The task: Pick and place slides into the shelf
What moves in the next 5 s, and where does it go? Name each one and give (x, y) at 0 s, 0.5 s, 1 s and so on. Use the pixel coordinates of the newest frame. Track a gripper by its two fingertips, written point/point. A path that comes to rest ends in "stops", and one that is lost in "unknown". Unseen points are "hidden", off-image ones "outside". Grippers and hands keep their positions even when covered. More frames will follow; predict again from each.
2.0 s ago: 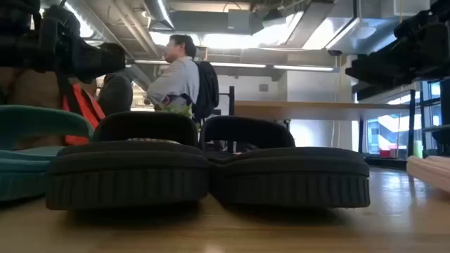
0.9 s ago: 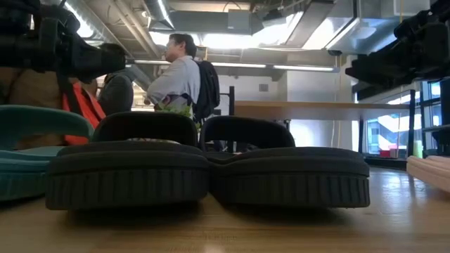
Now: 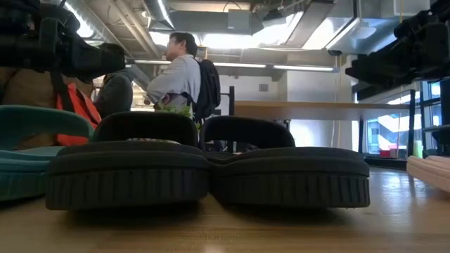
robot's right gripper: (352, 65)/(346, 71) (352, 65)/(346, 71) (352, 63)/(346, 70) (352, 61)/(346, 70) (350, 64)/(345, 73) (350, 64)/(345, 73) (351, 56)/(343, 71) (348, 46)/(343, 57) (318, 44)/(314, 52) (347, 46)/(334, 58) outside/(424, 68)

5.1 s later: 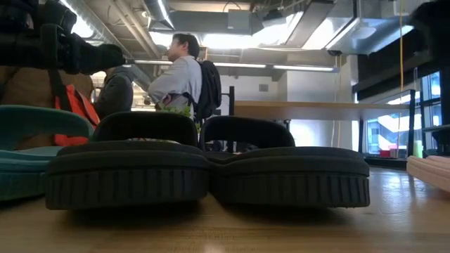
pink slide sandal: (442, 161) (442, 161) (442, 161) (442, 161) (442, 161) (443, 154) (443, 135) (402, 83) (354, 63) (303, 52) (303, 61)
robot's right gripper: outside/(446, 70) outside outside outside outside outside outside (431, 63)/(430, 62) (318, 60)/(317, 60) (287, 47)/(287, 47) (301, 62)/(302, 62)

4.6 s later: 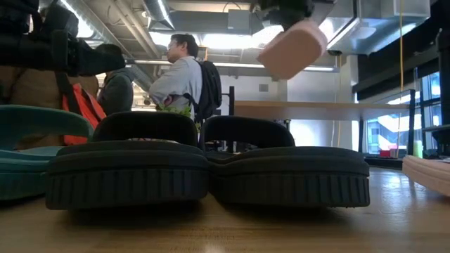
pink slide sandal: (293, 49) (305, 64) (313, 70) (325, 78) (348, 84) (368, 89) (371, 91) (369, 93) (373, 95) (377, 96) (377, 96)
robot's right gripper: (289, 52)/(289, 51) (303, 63)/(303, 62) (312, 67)/(312, 67) (315, 71)/(315, 71) (342, 83)/(342, 83) (359, 87)/(358, 87) (357, 88)/(357, 88) (358, 89)/(357, 89) (360, 94)/(360, 93) (363, 97)/(362, 94) (365, 100)/(362, 93)

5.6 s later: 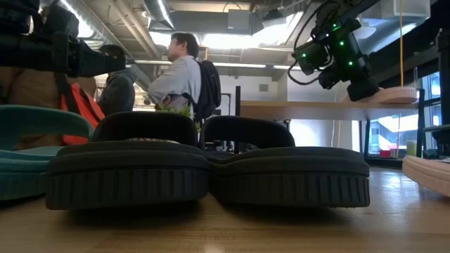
robot's right gripper: (368, 99)/(365, 91) (368, 97)/(365, 89) (369, 93)/(367, 85) (360, 80)/(360, 72) (337, 57)/(337, 57) (365, 1)/(353, 13) outside/(442, 47) outside outside outside outside

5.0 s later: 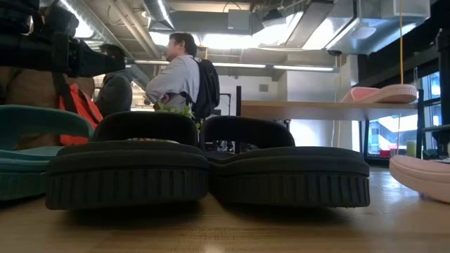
pink slide sandal: (425, 177) (425, 177) (425, 176) (425, 177) (433, 158) (373, 75) (327, 26) (320, 31) (337, 52) (330, 79) (336, 89)
robot's right gripper: outside outside outside outside outside (339, 13)/(338, 12) (288, 32)/(287, 31) (303, 26)/(303, 26) (323, 50)/(323, 50) (317, 75)/(316, 74) (323, 84)/(323, 84)

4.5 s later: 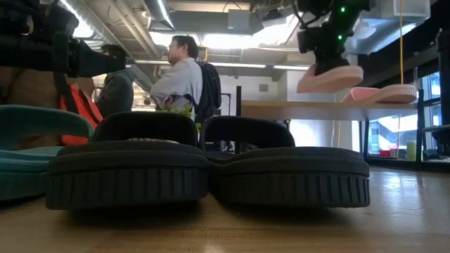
pink slide sandal: (330, 79) (336, 89) (336, 89) (339, 92) (342, 94) stops
robot's right gripper: (317, 75)/(316, 74) (323, 84)/(323, 84) (323, 87)/(323, 86) (324, 88)/(324, 88) (325, 96)/(325, 95) (326, 98)/(324, 93) (326, 99)/(323, 92) (328, 98)/(324, 91) (331, 101)/(329, 95) (331, 101)/(328, 95) (331, 94)/(329, 89)

